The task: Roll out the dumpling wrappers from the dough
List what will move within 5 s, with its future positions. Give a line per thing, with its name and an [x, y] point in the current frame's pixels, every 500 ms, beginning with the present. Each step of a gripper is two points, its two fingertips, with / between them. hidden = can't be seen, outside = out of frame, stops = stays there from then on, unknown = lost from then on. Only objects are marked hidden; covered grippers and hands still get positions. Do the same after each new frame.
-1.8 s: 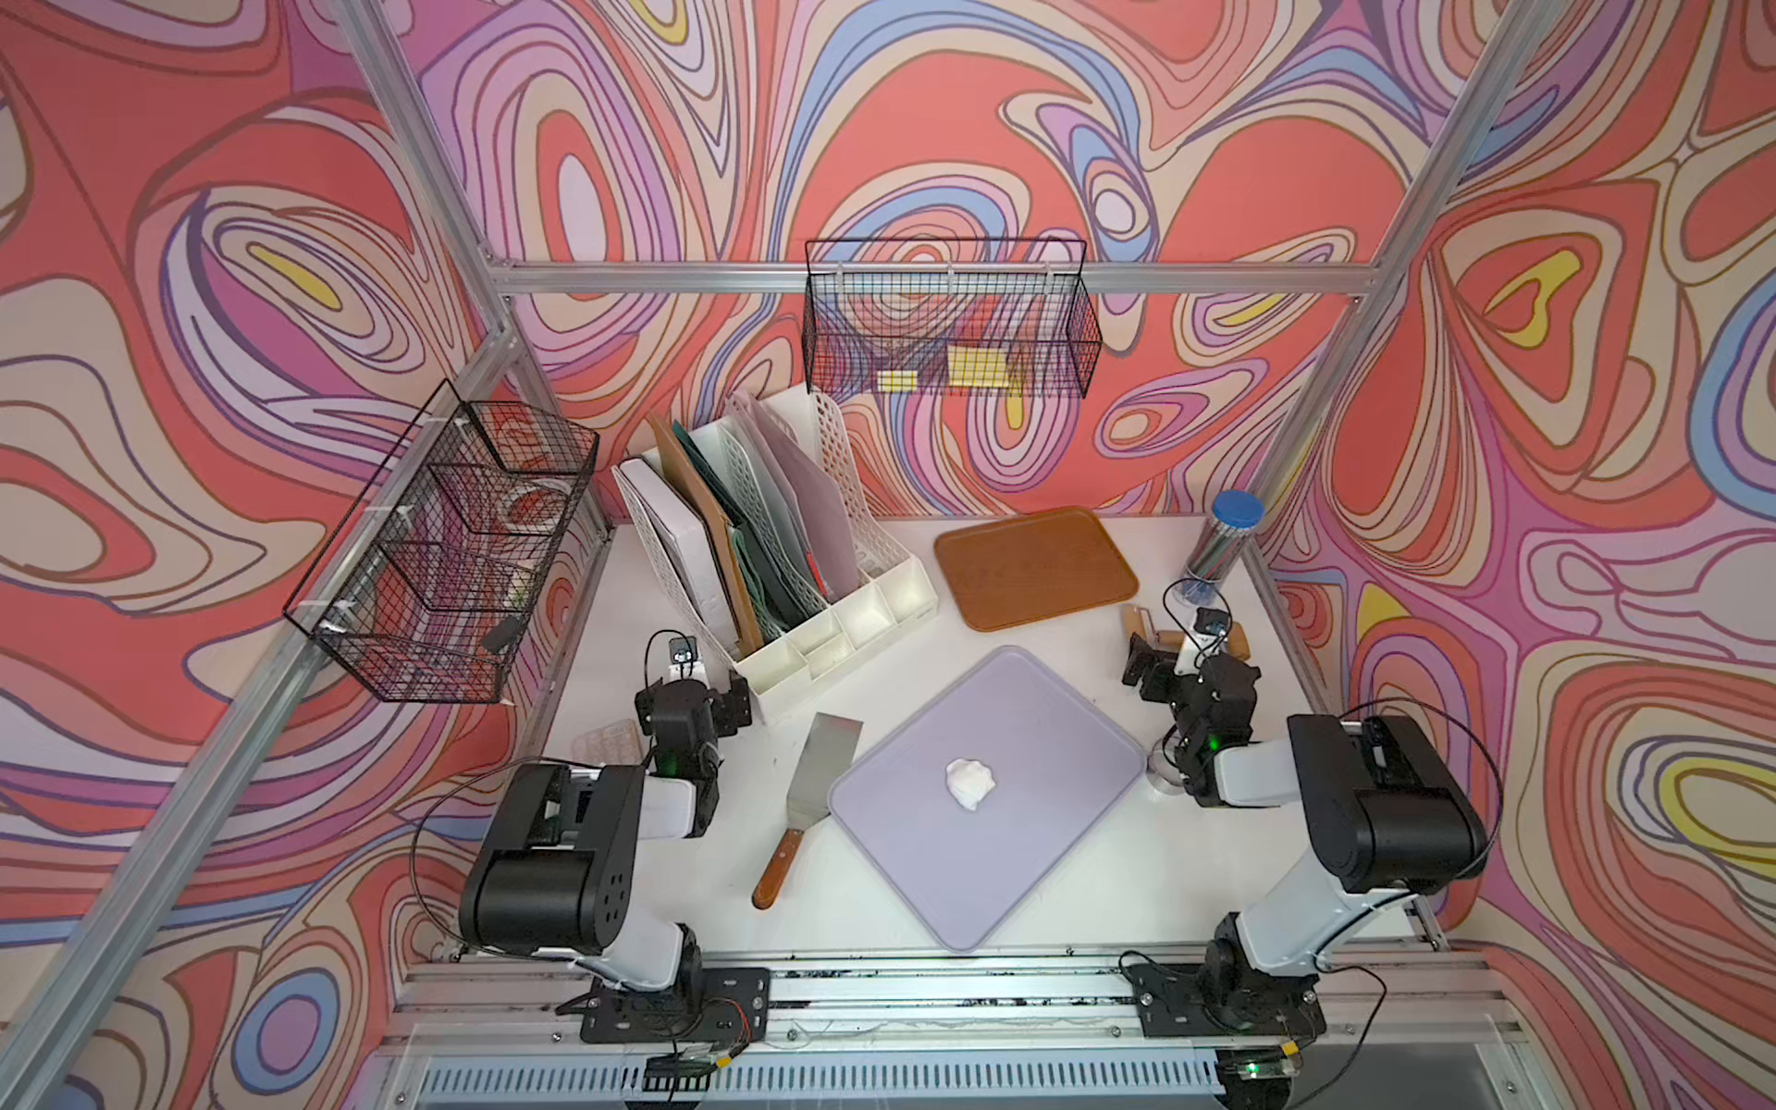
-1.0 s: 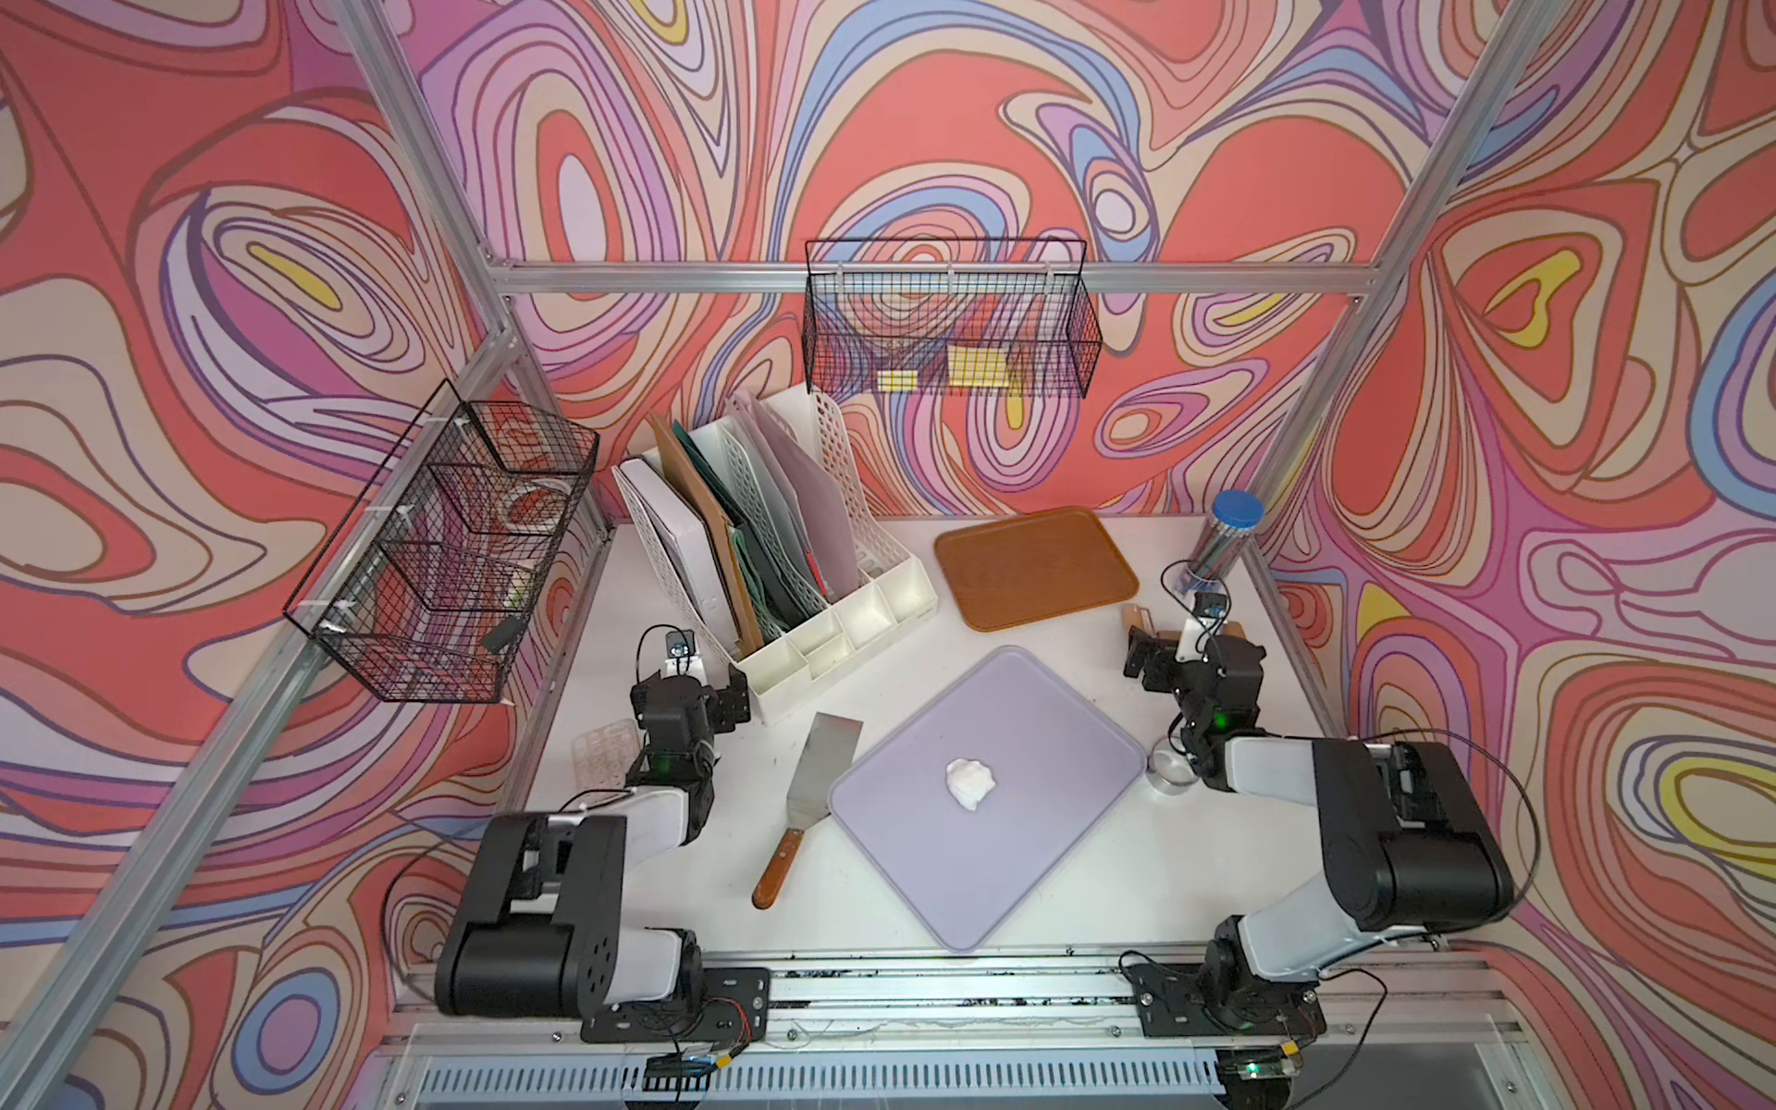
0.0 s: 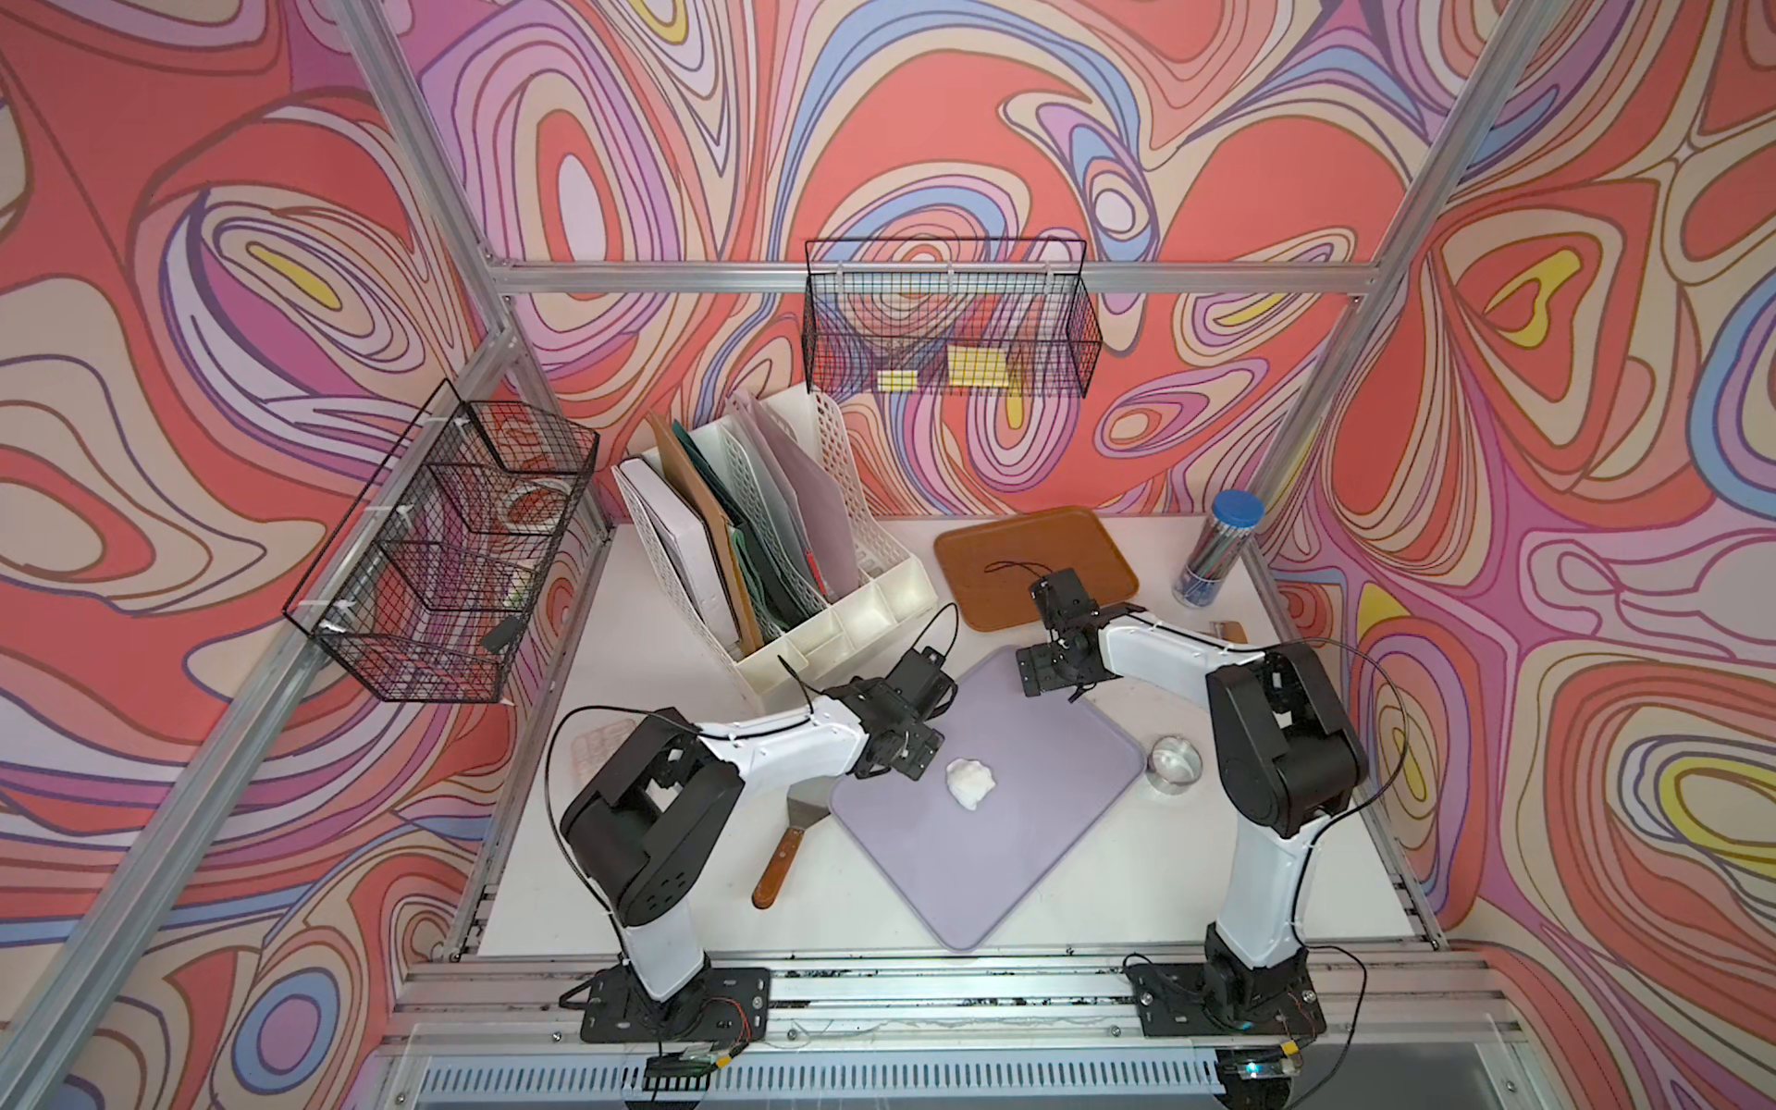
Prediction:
purple cutting mat: [988, 791] [999, 760] stops
white dough: [968, 783] [980, 755] stops
wooden dough roller: [1177, 635] [1177, 635] [1177, 635] [1174, 639] [1155, 641] [1077, 640] [999, 638] [982, 651] [965, 660] [946, 644] [930, 584]
robot's left gripper: [863, 704]/[918, 743] [872, 665]/[925, 700] [900, 653]/[957, 687] [915, 651]/[979, 678] [914, 658]/[975, 670] [957, 617]/[1005, 613] [973, 627]/[1011, 616] [948, 608]/[986, 593] [940, 622]/[965, 611] [938, 600]/[958, 603] [935, 552]/[948, 563]
robot's right gripper: [1033, 678]/[1093, 665] [1074, 666]/[1137, 662] [1106, 635]/[1161, 640] [1112, 633]/[1146, 637] [1112, 643]/[1130, 646] [1044, 617]/[1062, 616] [985, 632]/[999, 628] [946, 642]/[958, 637] [929, 652]/[941, 646] [921, 651]/[946, 631] [1032, 599]/[1044, 582]

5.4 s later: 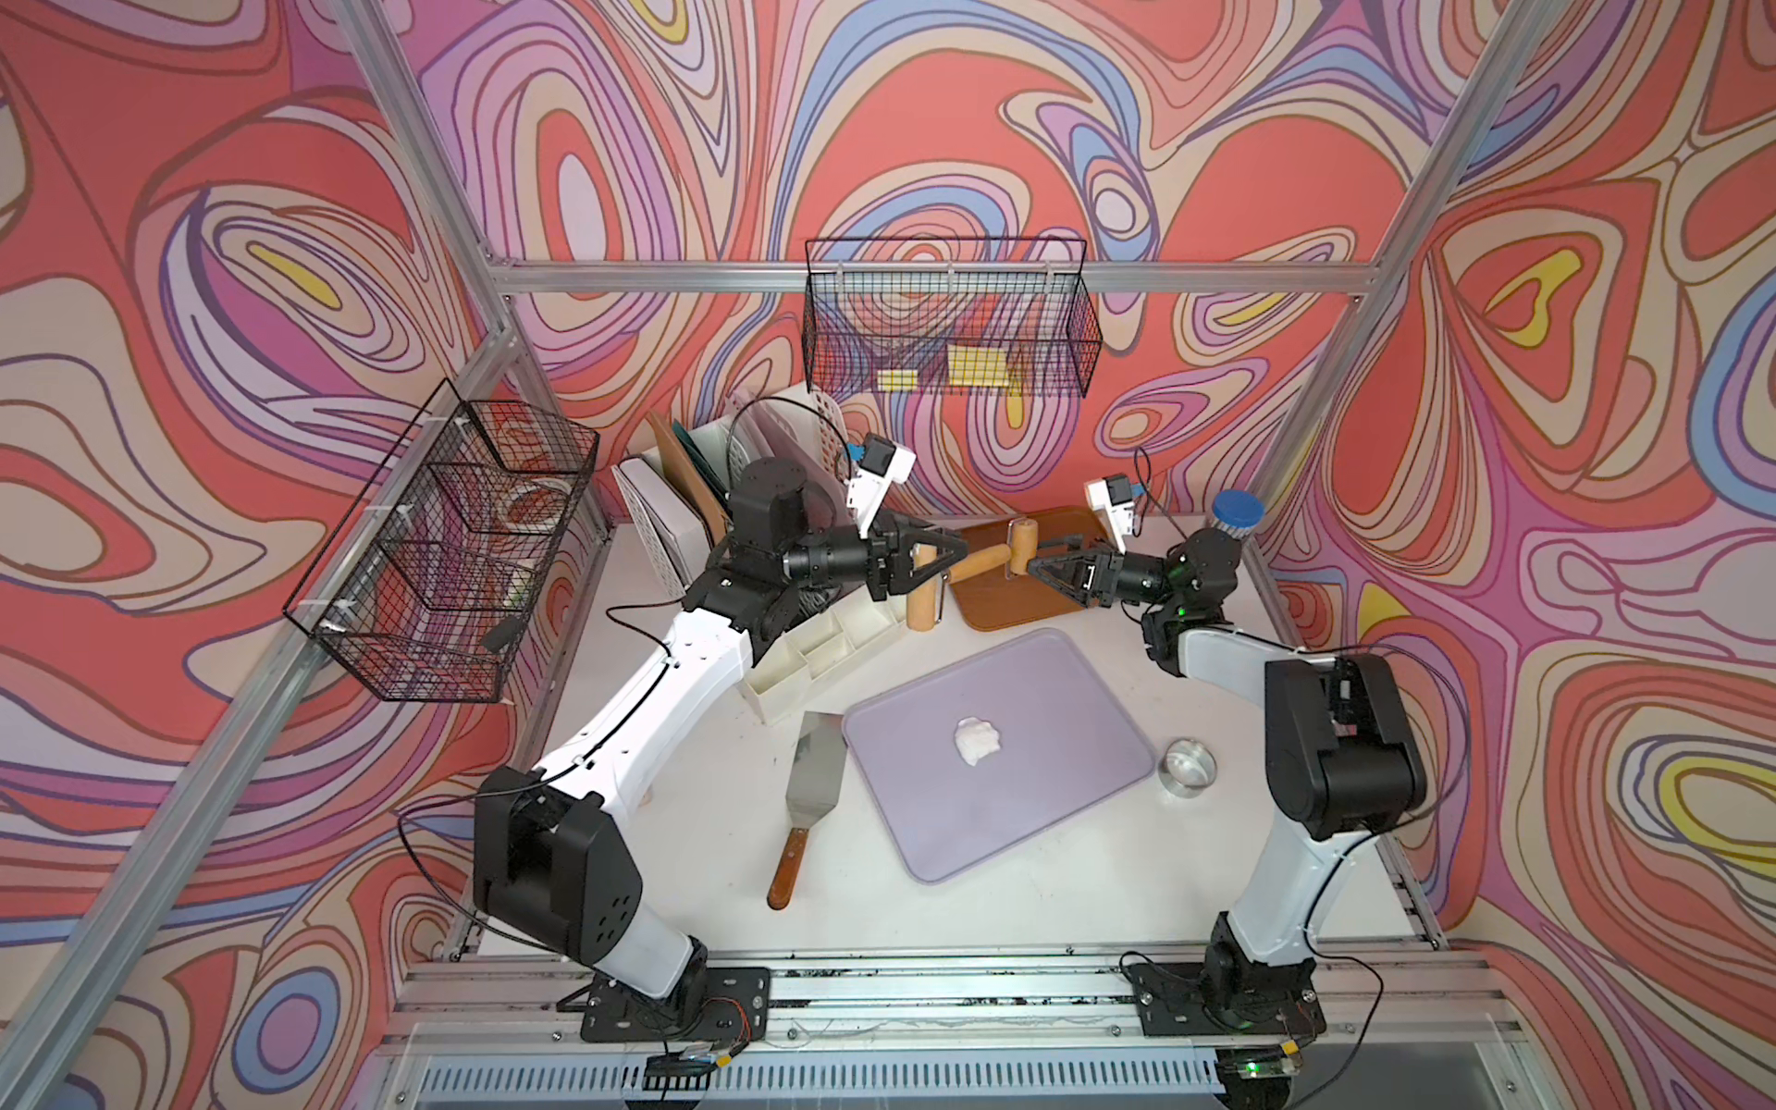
wooden dough roller: [966, 569] [969, 573] [972, 577] [981, 592] [1000, 621] [1016, 641] [1021, 677] [1019, 710] [1017, 719] [1002, 720] [985, 721]
robot's left gripper: [959, 542]/[966, 552] [960, 540]/[966, 546] [965, 543]/[967, 548] [954, 554]/[964, 559] [859, 698]/[905, 700] [860, 798]/[895, 793] [885, 774]/[889, 773] [878, 760]/[882, 760] stops
robot's right gripper: [1028, 566]/[1021, 552] [1013, 573]/[997, 559] [1015, 570]/[1002, 561] [1020, 585]/[1013, 583] [1039, 593]/[1043, 595] [1047, 634]/[1059, 637] [1043, 649]/[1059, 652] [1025, 699]/[1043, 700] [1015, 700]/[1033, 702] [1002, 705]/[1020, 706] [992, 701]/[1008, 703]

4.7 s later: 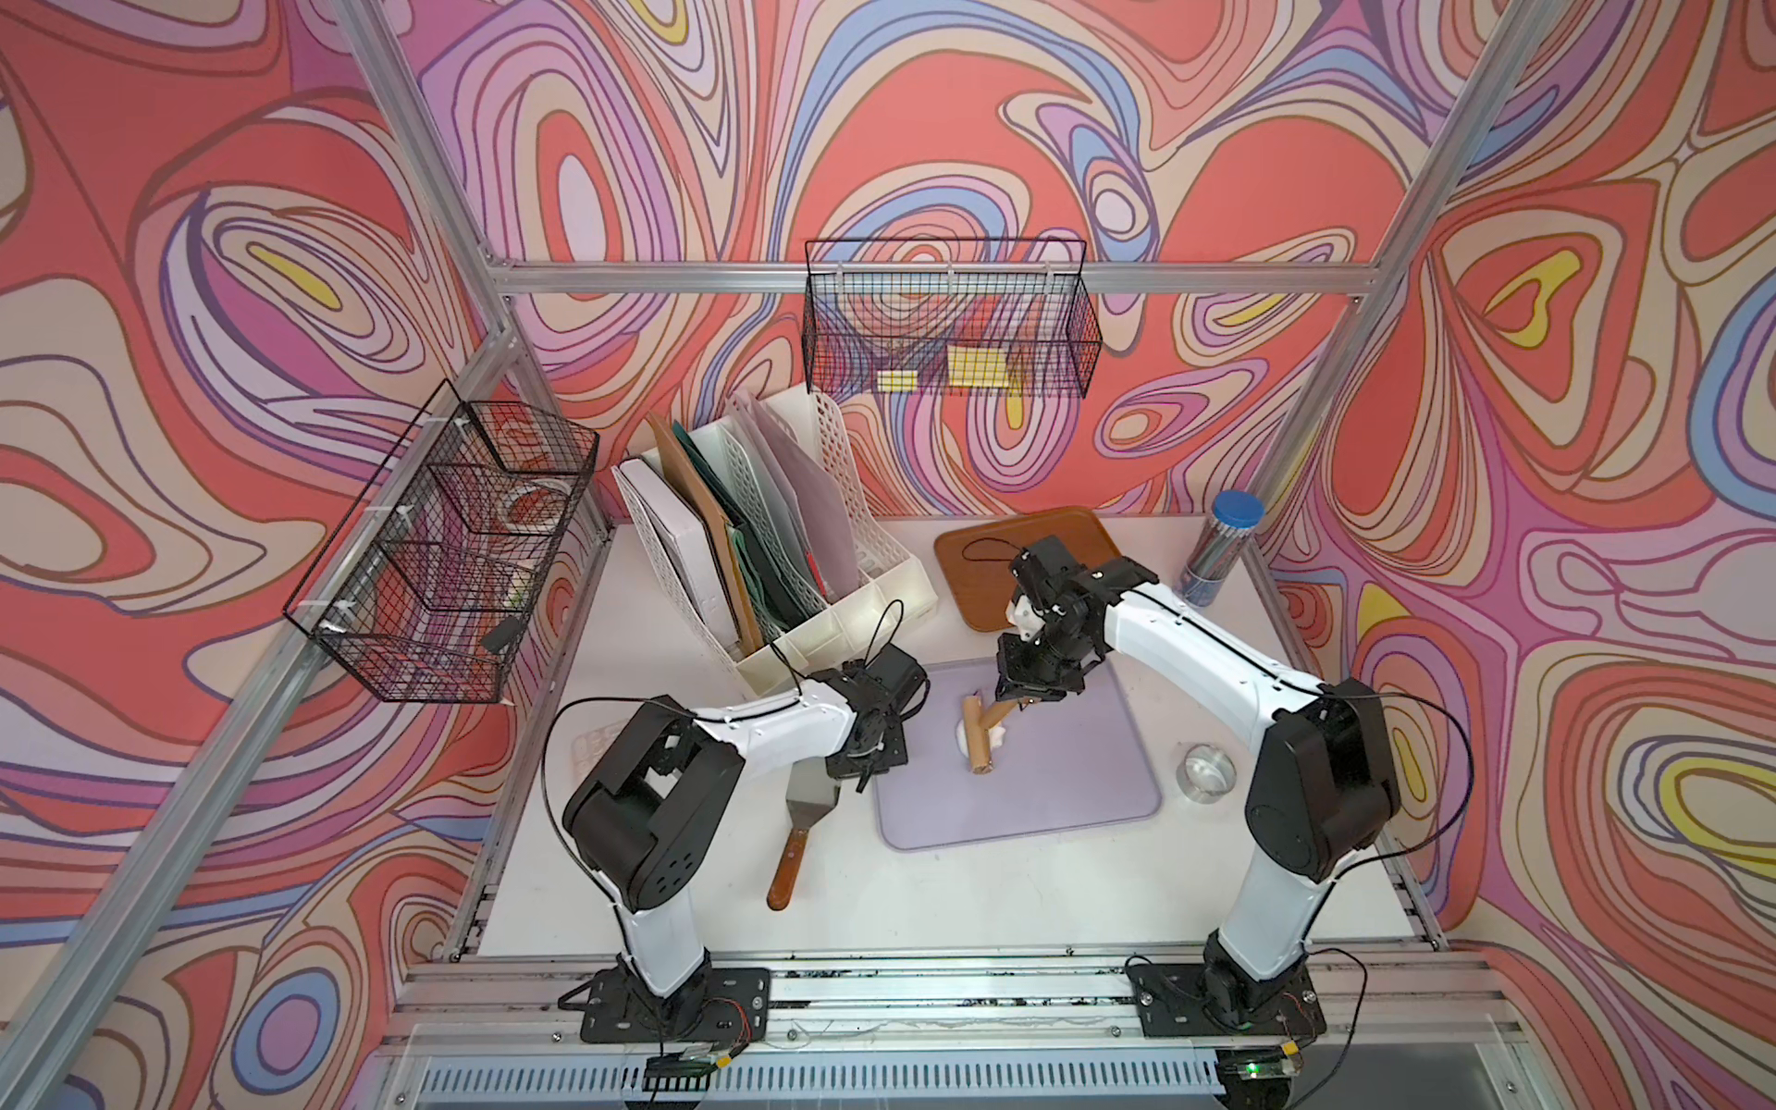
wooden dough roller: [993, 721] [980, 720] [966, 719] [940, 723] [942, 715] [960, 708] [982, 721] [995, 721] [1001, 720] [1009, 717] [1019, 716]
robot's right gripper: [997, 701]/[1014, 704] [989, 701]/[1006, 703] [972, 697]/[988, 700] [949, 701]/[964, 703] [964, 679]/[979, 682] [973, 683]/[987, 686] [999, 695]/[1014, 699] [1022, 699]/[1035, 705] [1028, 702]/[1042, 707] [1035, 702]/[1049, 707] [1045, 700]/[1060, 706]

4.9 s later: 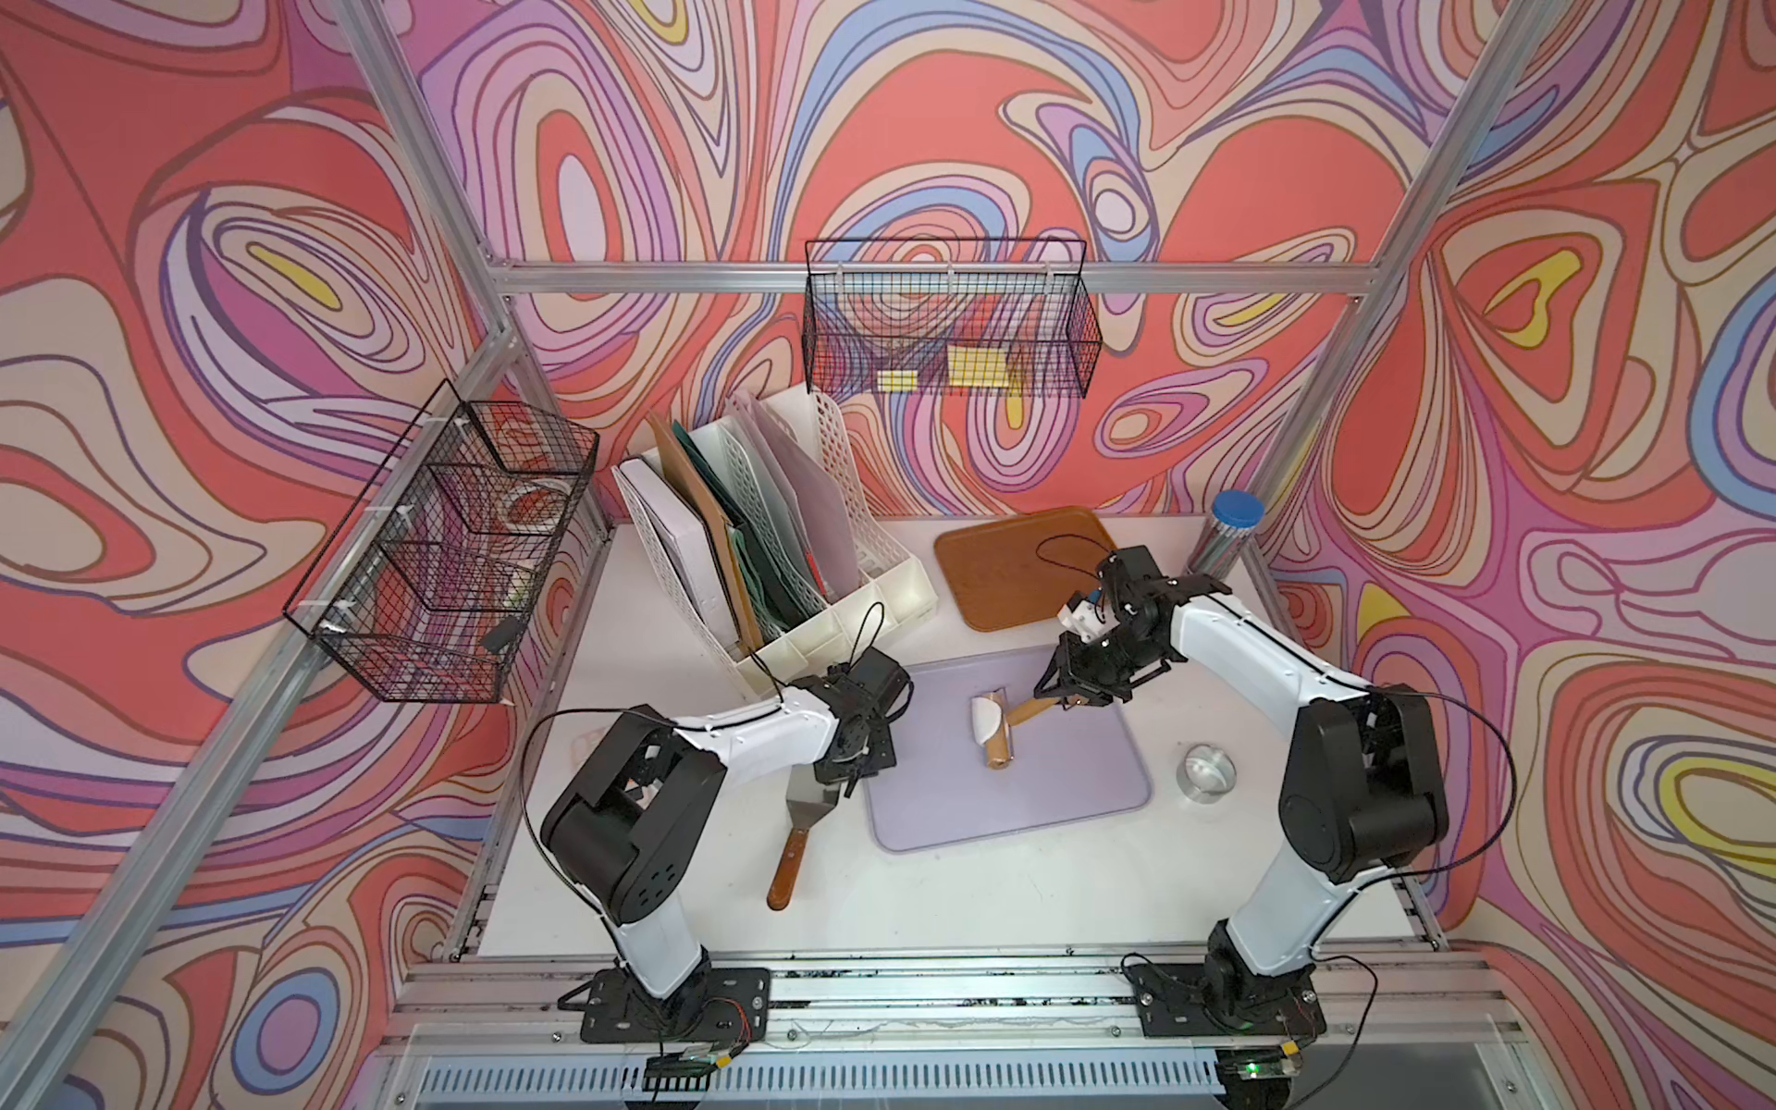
white dough: [988, 719] [995, 716] [1032, 709] [1083, 712] [975, 713] [924, 712] [905, 717] [940, 712] [966, 710] [952, 720] [938, 729]
wooden dough roller: [1018, 716] [1023, 716] [1057, 712] [1101, 708] [1001, 711] [953, 713] [932, 717] [964, 715] [988, 717] [976, 722] [963, 728]
robot's left gripper: [860, 765]/[863, 764] [860, 765]/[863, 764] [860, 765]/[863, 764] [860, 766]/[863, 766] [847, 771]/[851, 770] [845, 773]/[848, 772] [845, 773]/[849, 773] [844, 776]/[847, 775] [844, 776]/[847, 775] [838, 775]/[848, 772] [851, 752]/[899, 740]
robot's right gripper: [1044, 700]/[1059, 706] [1049, 700]/[1065, 707] [1063, 698]/[1079, 704] [1116, 687]/[1136, 689] [975, 679]/[991, 680] [984, 689]/[999, 692] [937, 692]/[950, 696] [994, 691]/[1008, 696] [1048, 687]/[1065, 690] [1001, 681]/[1017, 683] [984, 700]/[999, 702]

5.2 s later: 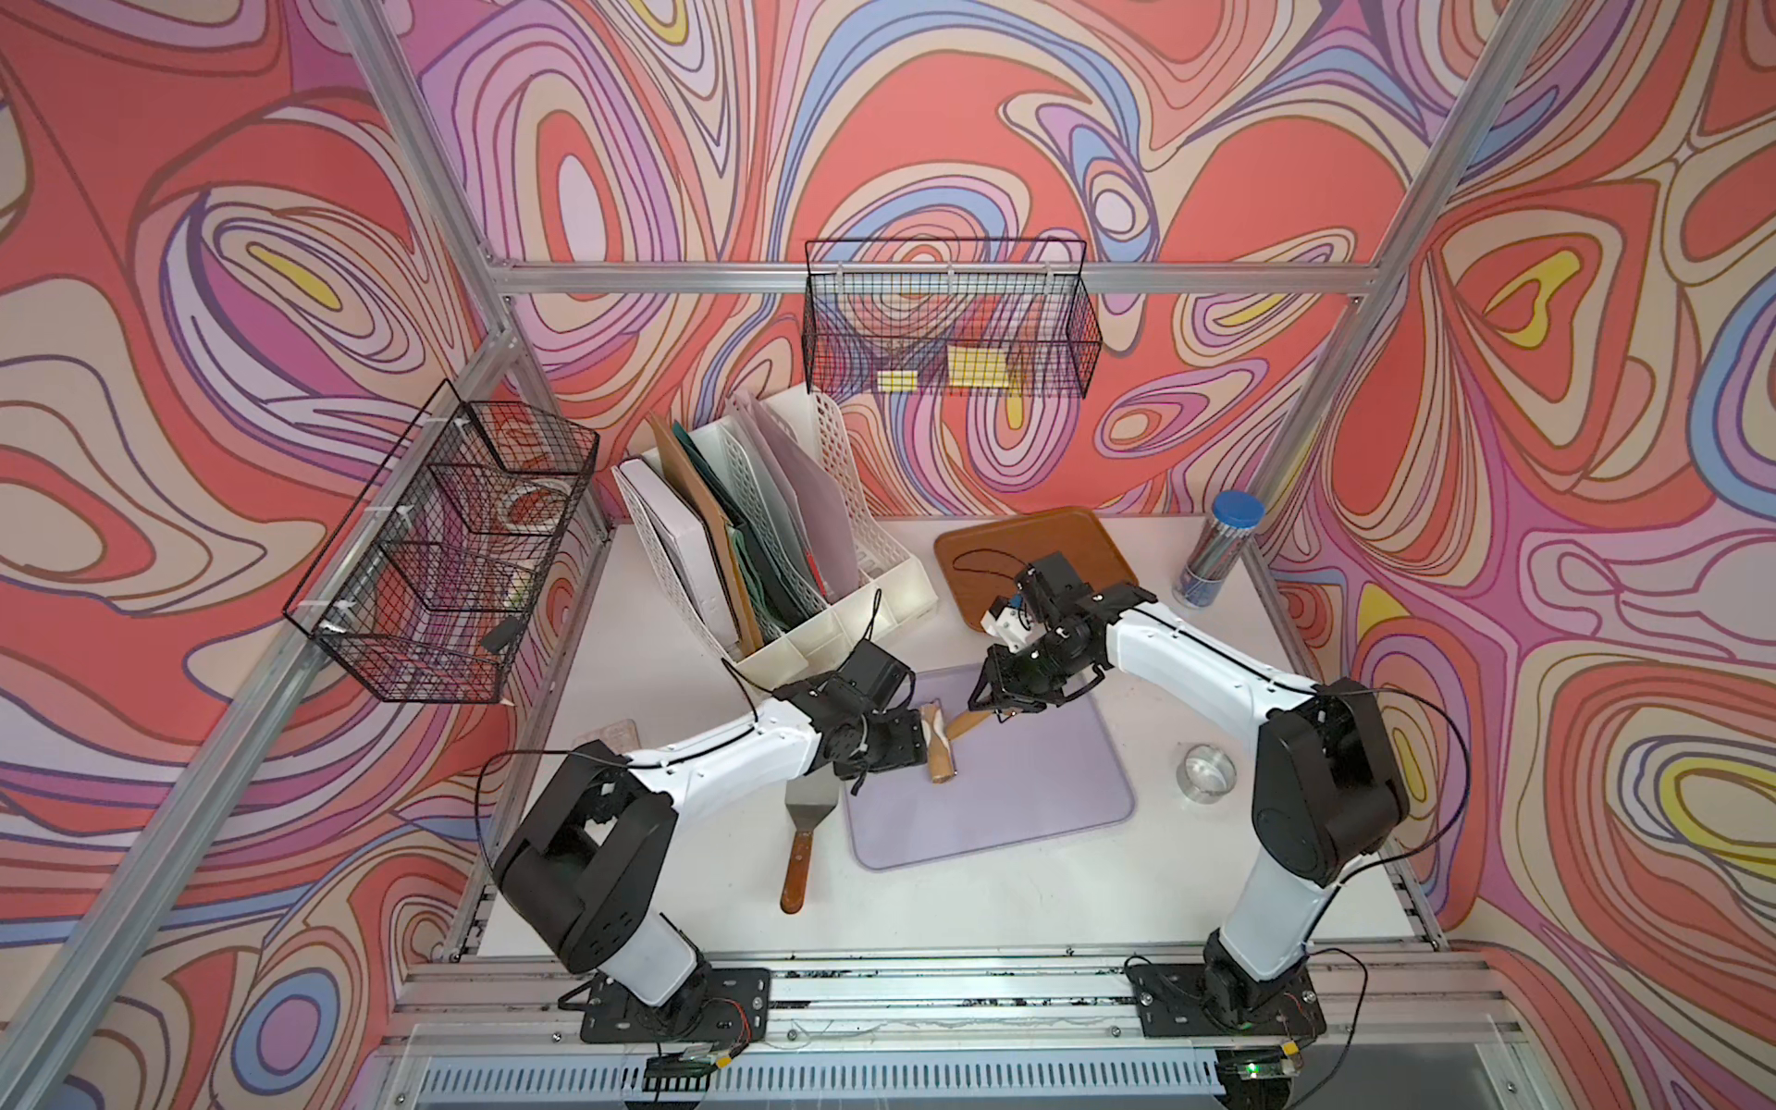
white dough: [932, 733] [916, 738] [913, 738] [915, 738] [927, 737] [941, 733] [944, 733] [949, 733] [968, 730] stops
wooden dough roller: [957, 730] [941, 735] [938, 735] [940, 735] [949, 735] [961, 733] [964, 733] [968, 733] [1002, 727] stops
robot's left gripper: [877, 758]/[925, 747] [873, 752]/[915, 739] [894, 743]/[929, 722] [912, 734]/[945, 714] [901, 725]/[940, 710] [875, 751]/[914, 742] [894, 744]/[932, 737] [887, 748]/[925, 742] [882, 751]/[920, 746] [928, 726]/[975, 722] [920, 732]/[967, 734]
robot's right gripper: [970, 706]/[985, 709] [954, 710]/[967, 713] [954, 711]/[968, 715] [955, 712]/[968, 715] [975, 711]/[988, 715] [984, 710]/[997, 714] [985, 710]/[998, 715] [994, 709]/[1007, 714] [1022, 706]/[1035, 711] stops

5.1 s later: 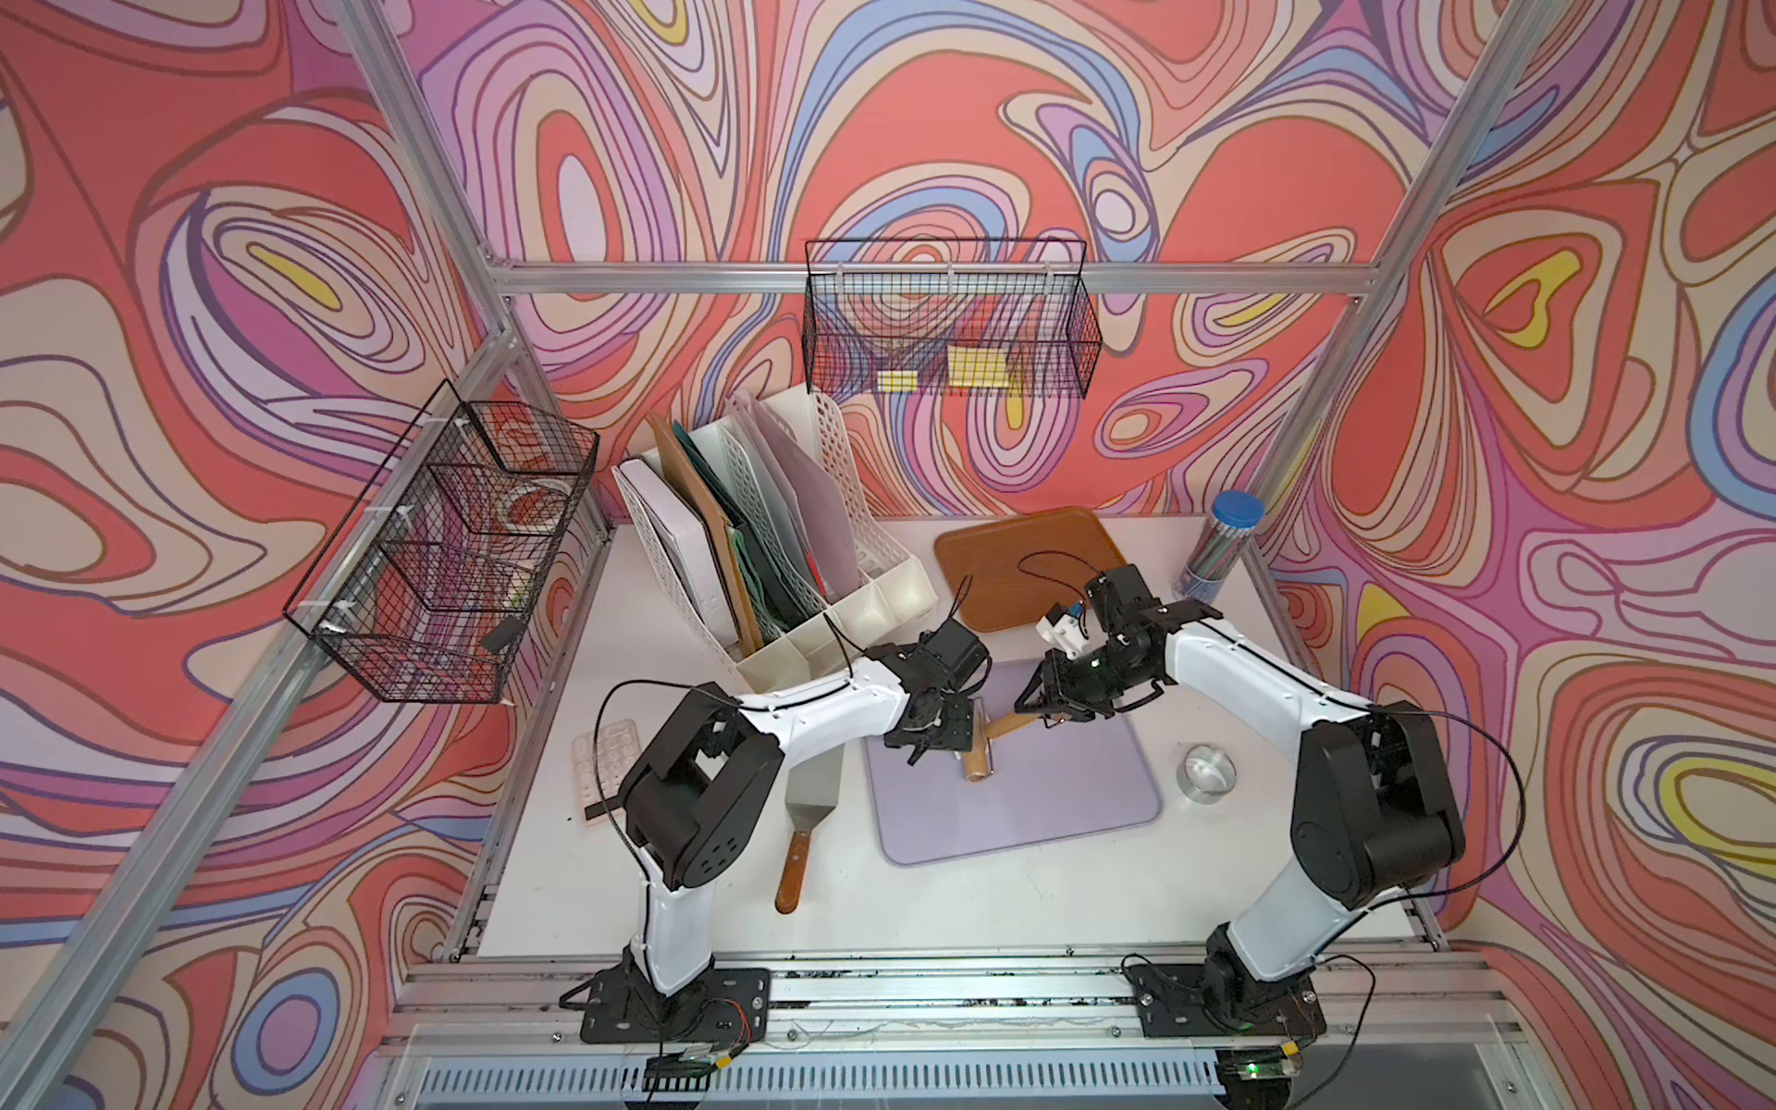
white dough: [968, 730] [971, 731] [972, 733] [966, 733] [971, 733] [980, 735] [981, 737] [987, 745] [997, 758] stops
wooden dough roller: [1002, 727] [1026, 721] [1043, 708] [997, 689] [999, 693] [1000, 682] [1006, 662] [1026, 695] [1034, 723] [1013, 740] [1027, 735]
robot's left gripper: [915, 733]/[961, 735] [900, 735]/[946, 738] [900, 729]/[951, 730] [862, 749]/[899, 745] [866, 785]/[884, 782] [875, 764]/[878, 764] stops
robot's right gripper: [1017, 709]/[1030, 714] [1046, 708]/[1059, 713] [1069, 676]/[1084, 681] [1010, 668]/[1026, 667] [1006, 670]/[1021, 668] [1005, 663]/[1020, 660] [1003, 648]/[1018, 644] [1030, 677]/[1046, 675] [1040, 708]/[1057, 708] [1019, 715]/[1036, 716] [1039, 715]/[1057, 715]

